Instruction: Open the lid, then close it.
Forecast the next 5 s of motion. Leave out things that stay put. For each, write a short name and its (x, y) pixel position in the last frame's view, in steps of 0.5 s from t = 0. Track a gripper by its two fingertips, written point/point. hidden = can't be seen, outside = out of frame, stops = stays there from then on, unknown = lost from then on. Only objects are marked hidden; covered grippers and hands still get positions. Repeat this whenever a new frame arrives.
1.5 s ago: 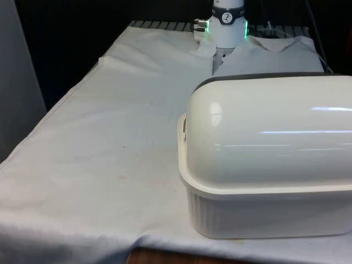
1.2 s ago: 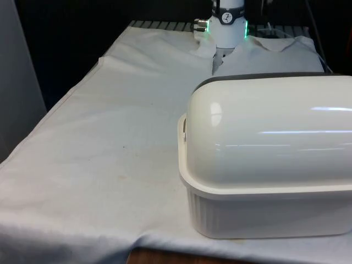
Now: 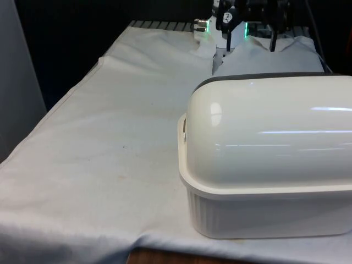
translucent gray box lid: (266, 96) (266, 96) (266, 96) (266, 96) (266, 96) (266, 96) (266, 96) (267, 96) (268, 96) (270, 97) (273, 102)
black robot gripper: (228, 51)/(272, 51) (236, 64)/(266, 64) (243, 78)/(261, 78) (250, 91)/(256, 91) (252, 97)/(258, 97) (260, 98)/(265, 98) (261, 100)/(266, 100) (262, 96)/(267, 96) (263, 89)/(269, 89) (266, 82)/(272, 82) (271, 76)/(276, 76)

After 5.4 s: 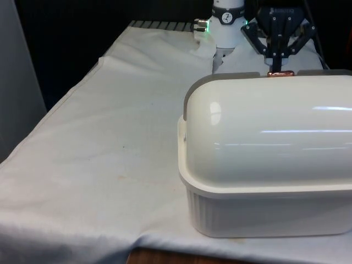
black robot gripper: (273, 74)/(279, 74) (273, 63)/(279, 63) (272, 51)/(278, 51) (270, 39)/(276, 39) outside outside outside outside outside outside (293, 56)/(300, 56)

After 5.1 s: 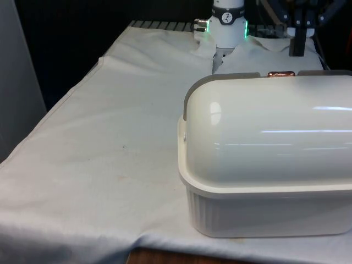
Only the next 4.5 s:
translucent gray box lid: (276, 107) (276, 107) (275, 106) (273, 101) (269, 96) (267, 95) stops
black robot gripper: (293, 56)/(300, 56) (286, 66)/(293, 66) (279, 76)/(286, 76) (268, 78)/(274, 78) (260, 76)/(266, 76) (257, 80)/(262, 80) (254, 81)/(259, 81) (252, 75)/(257, 75) (246, 68)/(263, 68) (238, 67)/(271, 67)

